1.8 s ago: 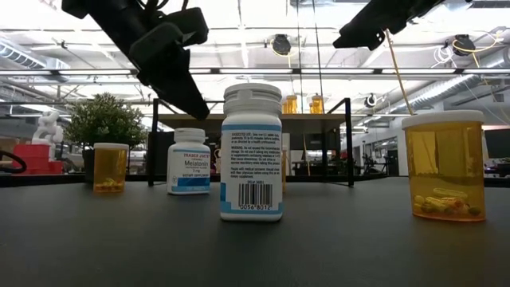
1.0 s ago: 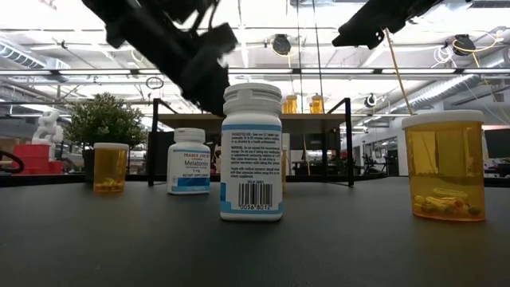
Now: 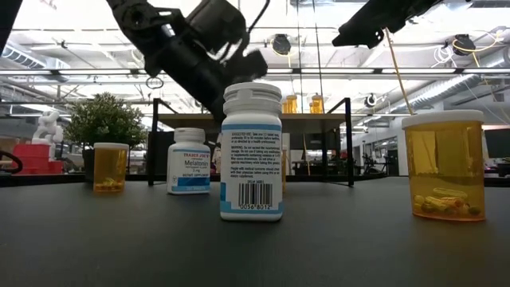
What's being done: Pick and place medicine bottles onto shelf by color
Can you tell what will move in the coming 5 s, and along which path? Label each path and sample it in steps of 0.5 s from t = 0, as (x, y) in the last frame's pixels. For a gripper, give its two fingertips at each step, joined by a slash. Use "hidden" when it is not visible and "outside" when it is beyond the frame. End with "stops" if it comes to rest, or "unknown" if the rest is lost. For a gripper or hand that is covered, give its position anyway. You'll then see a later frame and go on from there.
amber pill bottle: (270, 169) (270, 169) (270, 169) (268, 159) (258, 112) (248, 64) (245, 59) hidden hidden hidden hidden
left gripper: (265, 148)/(263, 144) (277, 156)/(266, 155) (277, 156)/(267, 155) (274, 145)/(266, 144) (264, 100)/(256, 101) (254, 54)/(245, 58) (252, 50)/(242, 53) (266, 88)/(256, 91) (256, 101)/(245, 104) (262, 100)/(249, 103) (269, 100)/(250, 104)

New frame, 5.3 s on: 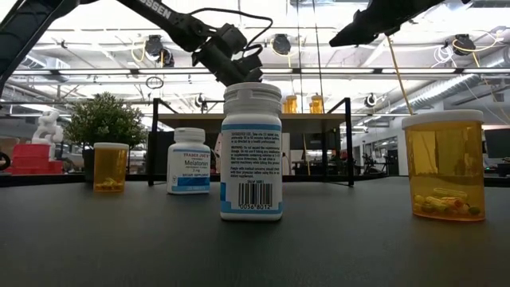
amber pill bottle: (445, 165) (445, 165) (445, 165) (445, 165) (445, 165) (445, 165) (445, 165) (434, 165) (422, 164) (393, 138) (366, 112)
left gripper: (269, 100)/(249, 104) (272, 82)/(252, 88) (300, 51)/(288, 64) (320, 28)/(314, 41) (324, 17)/(319, 24) (336, 18)/(331, 26) (360, 30)/(355, 40) (366, 25)/(361, 34) (367, 24)/(362, 33) (369, 28)/(355, 48) (372, 39)/(347, 68)
right gripper: (329, 42)/(331, 46) (330, 43)/(332, 47) (337, 44)/(340, 49) (345, 44)/(349, 49) (373, 51)/(382, 63) (427, 96)/(428, 109) (474, 167)/(436, 165) (468, 199)/(428, 188) (447, 205)/(418, 195) (408, 174)/(390, 170) (372, 143)/(363, 145)

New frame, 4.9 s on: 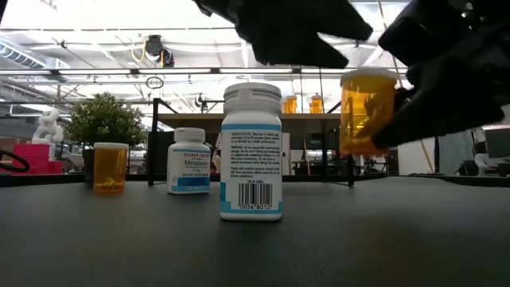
amber pill bottle: (367, 112) (364, 113) (362, 112) (361, 110) (361, 111) (360, 110) (349, 96) (312, 42) (273, 35) hidden hidden
left gripper: (371, 33)/(347, 64) (374, 66)/(347, 85) (380, 87)/(354, 98) (385, 95)/(360, 102) (386, 94)/(362, 101) (385, 91)/(362, 99) (371, 75)/(350, 87) (332, 20)/(318, 34) (287, 19)/(274, 27) (272, 49)/(261, 53) (272, 78)/(261, 81)
right gripper: (373, 143)/(364, 144) (369, 144)/(361, 145) (365, 143)/(357, 145) (362, 142)/(355, 143) (362, 142)/(355, 143) (361, 140)/(355, 142) (351, 131)/(349, 134) (339, 146)/(345, 149) stops

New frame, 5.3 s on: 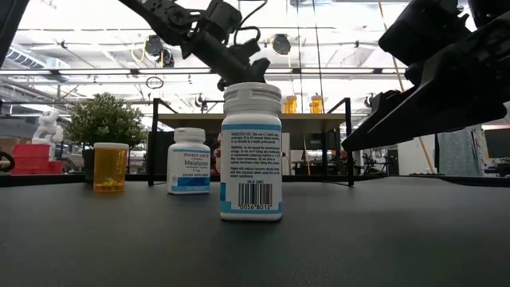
white melatonin bottle: (189, 162) (189, 162) (189, 162) (189, 162) (189, 162) (189, 162) (189, 162) (189, 162) (189, 162) (188, 162) (208, 113)
left gripper: (272, 96)/(261, 98) (273, 96)/(261, 99) (277, 96)/(257, 99) (276, 82)/(259, 86) (256, 42)/(245, 52) (229, 64)/(225, 69) (201, 104)/(205, 101) (182, 121)/(198, 116) (200, 159)/(199, 151) (199, 157)/(201, 151) (216, 106)/(218, 100)
right gripper: (342, 145)/(348, 148) (342, 145)/(348, 148) (342, 145)/(348, 148) (342, 145)/(348, 148) (346, 143)/(352, 146) (345, 97)/(350, 101) (342, 39)/(346, 45) stops

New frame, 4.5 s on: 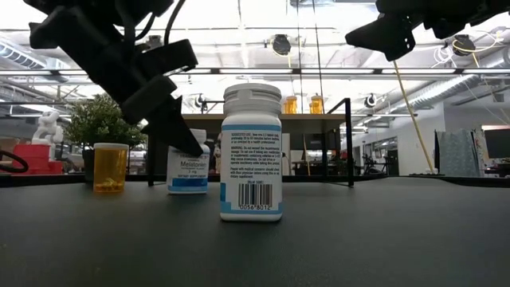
white melatonin bottle: (188, 162) (208, 113) (223, 46) (224, 45) (227, 61) (231, 71) hidden hidden hidden hidden hidden
left gripper: (199, 157)/(201, 151) (216, 106)/(218, 100) (228, 39)/(230, 35) (226, 39)/(229, 36) (229, 58)/(232, 54) (234, 74)/(236, 70) (234, 99)/(237, 95) (231, 107)/(235, 104) (230, 107)/(237, 104) (227, 93)/(235, 84) (224, 67)/(229, 52)
right gripper: (345, 36)/(348, 43) (346, 37)/(349, 45) (351, 46)/(354, 53) (355, 48)/(358, 56) (354, 48)/(357, 56) (354, 48)/(357, 55) (355, 49)/(358, 57) (355, 49)/(358, 57) (355, 49)/(358, 57) (355, 53)/(358, 61) (354, 58)/(358, 67)

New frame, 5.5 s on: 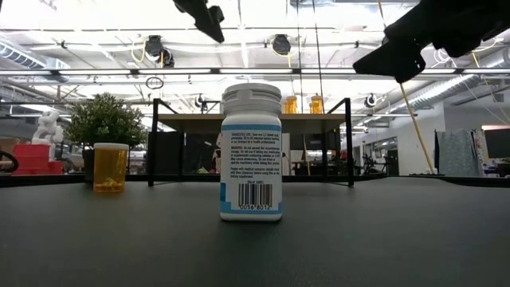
white melatonin bottle: (252, 152) (252, 152) (250, 152) (245, 153) (239, 152) (218, 146) stops
left gripper: (221, 42)/(223, 19) (206, 67)/(223, 62) (196, 88)/(224, 96) (206, 101)/(231, 97) (209, 132)/(236, 120) (180, 159)/(211, 141) (168, 142)/(189, 118) (156, 126)/(168, 96) (162, 113)/(172, 91) (171, 101)/(182, 89) (177, 93)/(188, 88)
right gripper: (353, 64)/(358, 73) (319, 96)/(325, 105) (289, 126)/(297, 135) (276, 137)/(285, 147) (266, 127)/(277, 138) (275, 157)/(281, 164) (270, 130)/(277, 140) (265, 102)/(273, 116) (259, 108)/(268, 123) (252, 122)/(263, 137) (249, 130)/(260, 146)

